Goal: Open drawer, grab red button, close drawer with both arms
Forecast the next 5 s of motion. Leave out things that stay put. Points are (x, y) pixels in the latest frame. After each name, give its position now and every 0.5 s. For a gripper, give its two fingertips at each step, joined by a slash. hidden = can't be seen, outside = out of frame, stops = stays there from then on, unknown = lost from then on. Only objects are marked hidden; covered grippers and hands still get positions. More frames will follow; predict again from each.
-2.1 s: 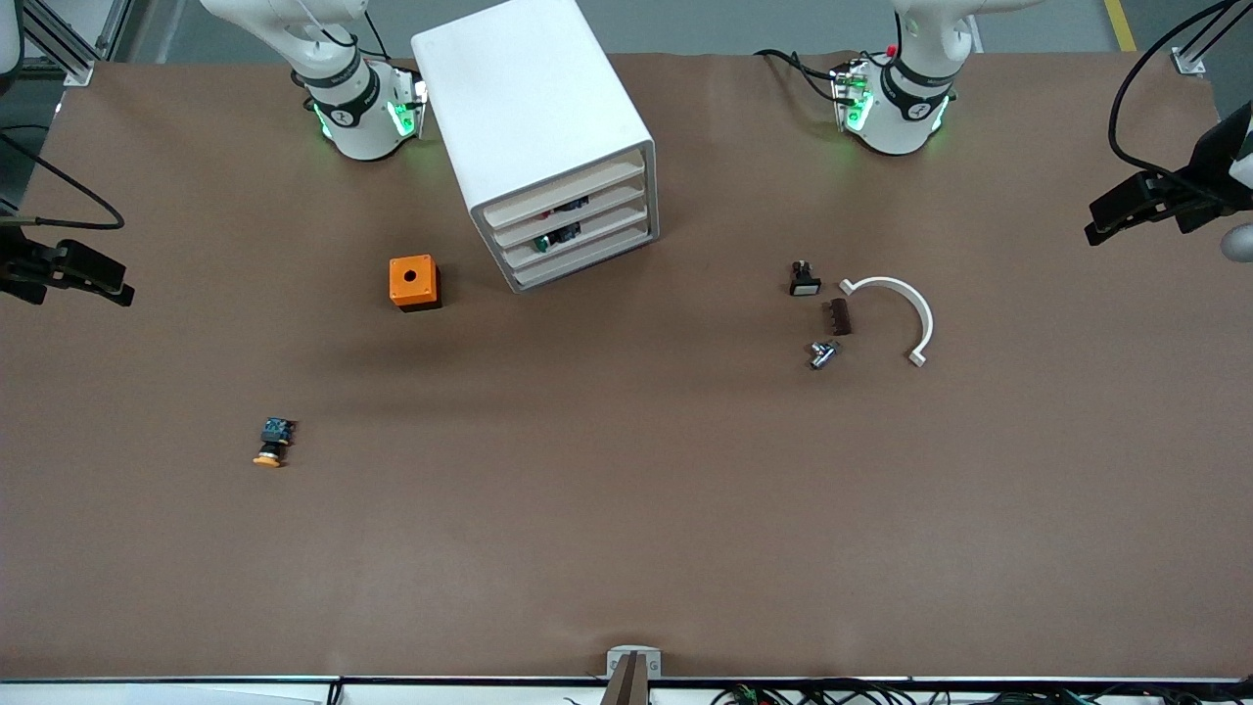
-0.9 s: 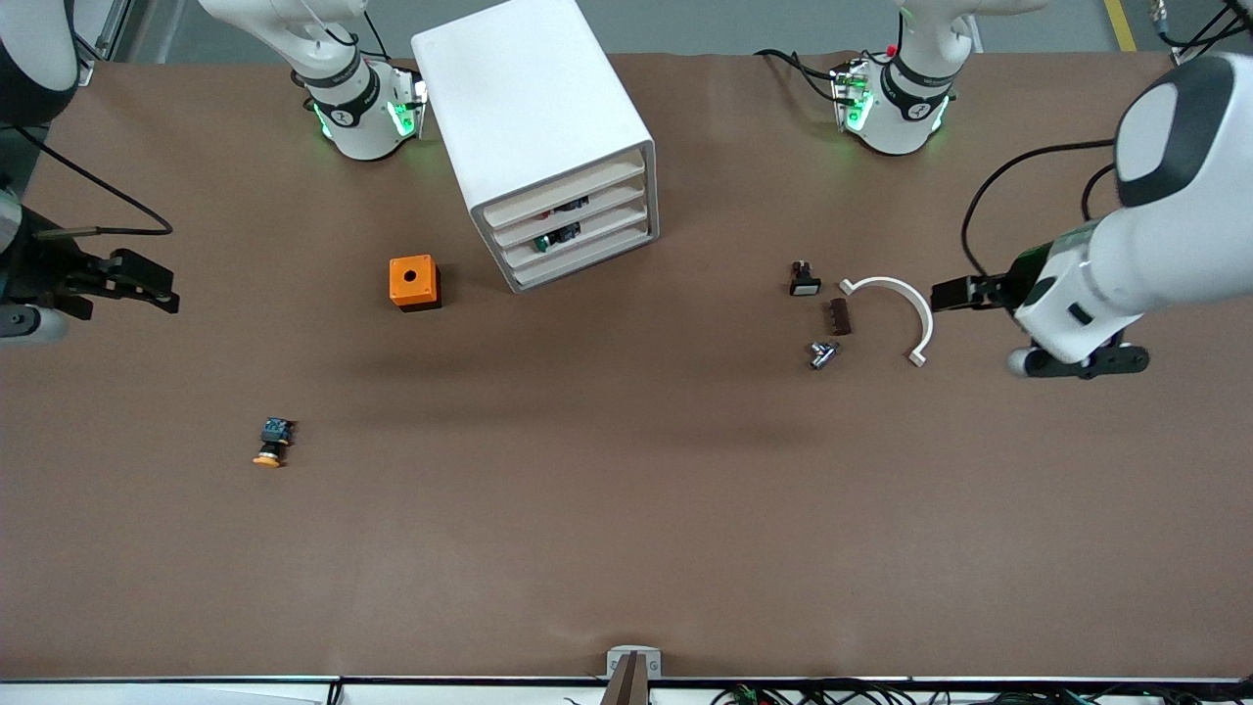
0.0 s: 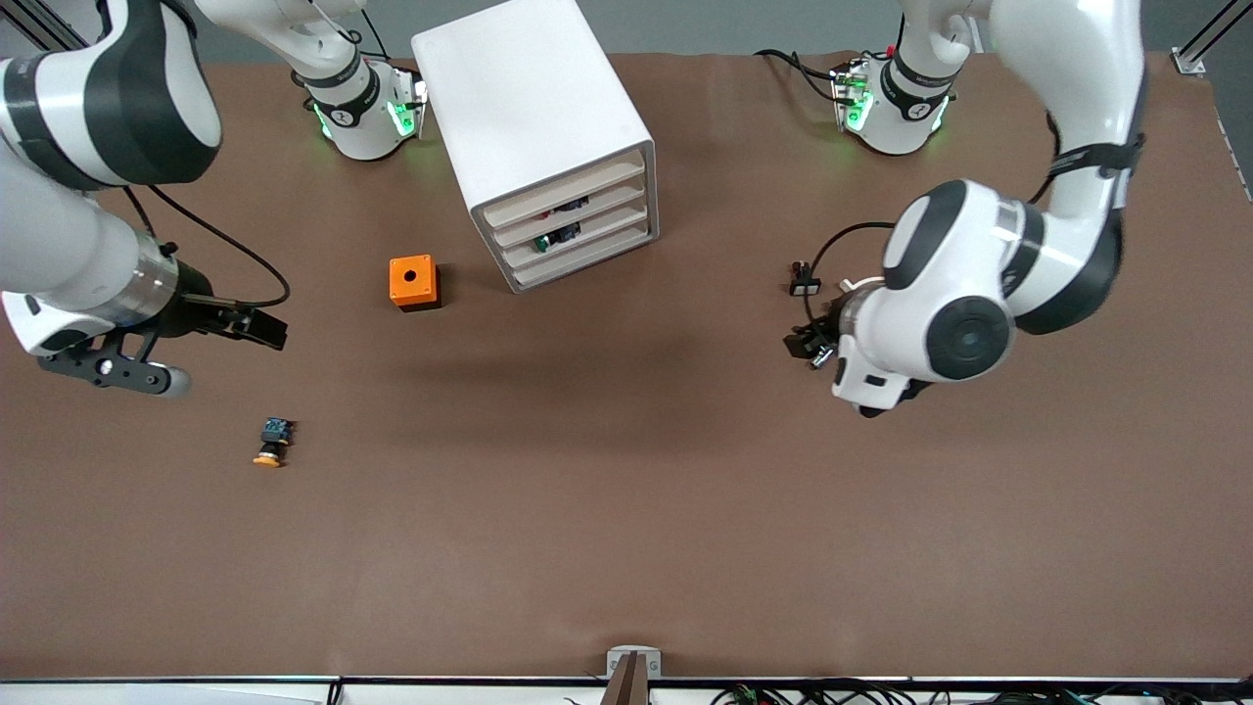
white drawer: (548, 164) (548, 164) (548, 164) (548, 164) (548, 164) (548, 164) (554, 177) (566, 205) (578, 234) (582, 243) (582, 243)
red button: (568, 204) (568, 204) (568, 204) (568, 204) (568, 204) (568, 204) (573, 214) (585, 238) (597, 262) (596, 277) (592, 279)
robot's left gripper: (799, 332)/(854, 300) (726, 318)/(761, 273) (671, 285)/(686, 238) (638, 266)/(632, 227) (612, 238)/(605, 214) (598, 216)/(592, 199) (594, 209)/(593, 203) (618, 264)/(617, 258) (630, 291)/(627, 278) (664, 348)/(658, 303) (717, 391)/(721, 333)
robot's right gripper: (210, 327)/(279, 341) (289, 319)/(351, 347) (357, 307)/(410, 344) (418, 295)/(466, 335) (447, 295)/(491, 338) (465, 293)/(506, 338) (481, 298)/(519, 345) (506, 298)/(543, 344) (541, 284)/(580, 328) (568, 267)/(607, 307) (579, 256)/(617, 293)

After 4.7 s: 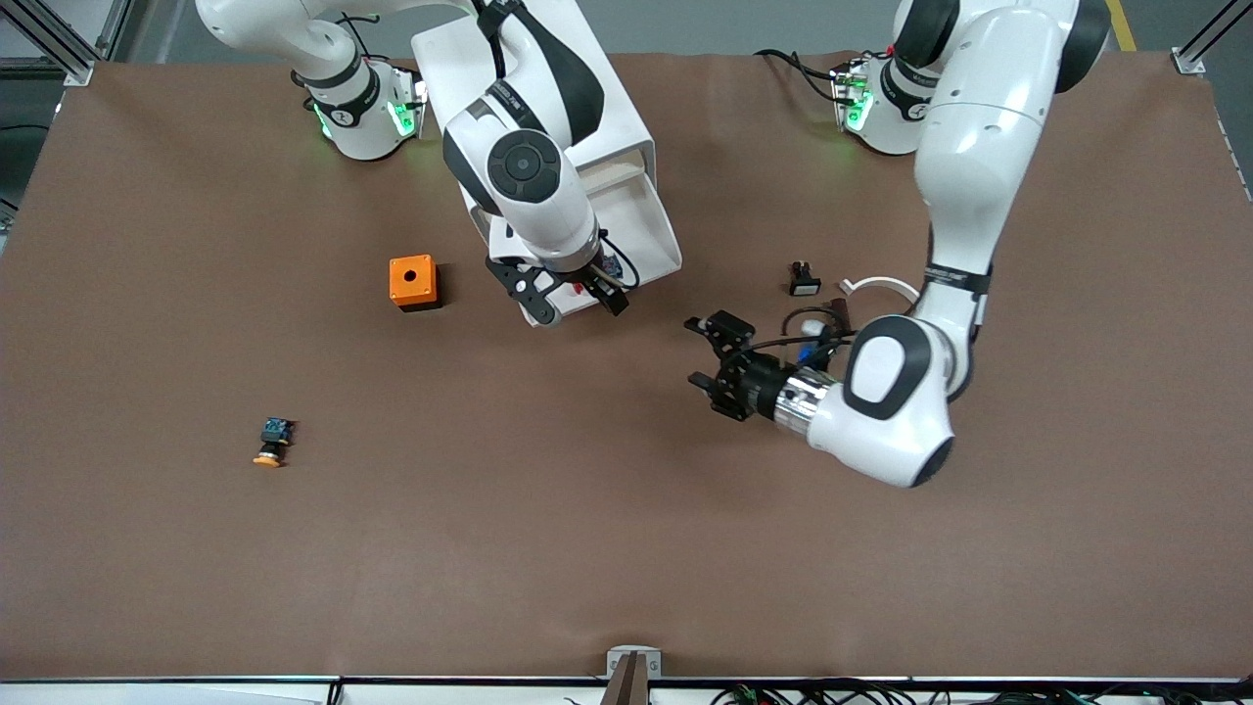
white drawer: (582, 243) (582, 243) (582, 243) (582, 243) (582, 243) (582, 243) (582, 243) (582, 243) (582, 243) (581, 242) (569, 218)
red button: (593, 280) (591, 278) (589, 278) (574, 284) (539, 304) (411, 371) (321, 424) (313, 448) (325, 456) stops
robot's left gripper: (692, 375)/(688, 324) (730, 394)/(737, 331) (779, 391)/(796, 325) (760, 367)/(805, 322) (765, 363)/(819, 328) (732, 359)/(787, 332) (700, 365)/(754, 343) (673, 361)/(727, 345) (640, 354)/(691, 339) (610, 324)/(660, 306) (584, 289)/(633, 271)
robot's right gripper: (572, 264)/(611, 303) (581, 253)/(619, 289) (588, 252)/(618, 280) (597, 259)/(613, 274) (555, 276)/(573, 291) (418, 347)/(441, 357) (311, 394)/(336, 396) (311, 428)/(334, 428) (319, 436)/(341, 436) (323, 438)/(344, 438) (307, 445)/(350, 445)

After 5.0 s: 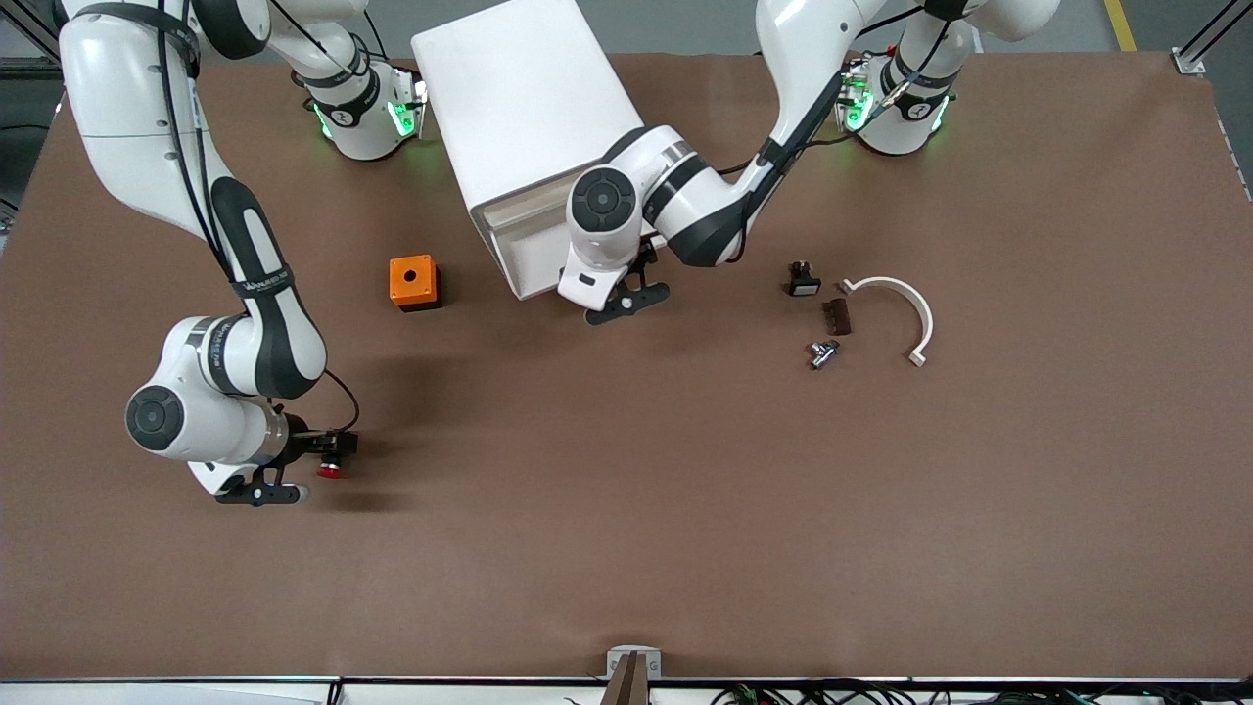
white drawer: (568, 215) (552, 173) stops
robot's left gripper: (582, 285)/(631, 267) (560, 244)/(609, 227) (557, 236)/(606, 218) (611, 311)/(660, 282) (752, 373)/(803, 335) (891, 360)/(956, 331) (989, 331)/(1066, 317) (1029, 289)/(1112, 279) (1055, 273)/(1140, 264) (1043, 250)/(1125, 243) (1032, 219)/(1113, 213)
robot's right gripper: (304, 447)/(350, 446) (260, 435)/(315, 432) (173, 375)/(235, 370) (77, 319)/(148, 314) (70, 296)/(144, 291) stops

